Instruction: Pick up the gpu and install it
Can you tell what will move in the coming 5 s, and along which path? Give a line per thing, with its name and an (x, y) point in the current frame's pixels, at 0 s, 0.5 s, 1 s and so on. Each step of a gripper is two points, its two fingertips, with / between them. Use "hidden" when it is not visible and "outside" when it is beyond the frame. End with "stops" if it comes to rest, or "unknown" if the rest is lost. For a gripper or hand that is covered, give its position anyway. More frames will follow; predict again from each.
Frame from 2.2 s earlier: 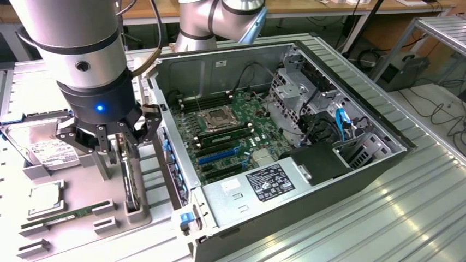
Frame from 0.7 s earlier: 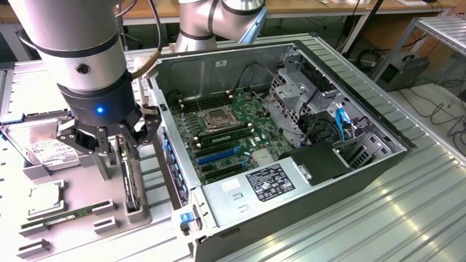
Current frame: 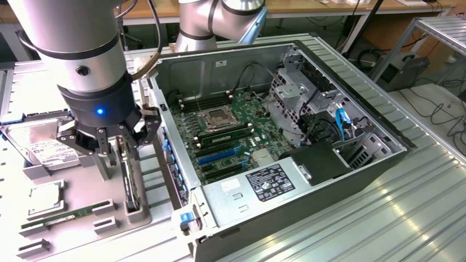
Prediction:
gripper: (137, 157)/(116, 161) (137, 157)/(116, 162) (137, 157)/(116, 162) (136, 158)/(116, 163) (135, 159)/(115, 164) (134, 160)/(114, 164) (133, 161)/(113, 166) (133, 163)/(113, 168) stops

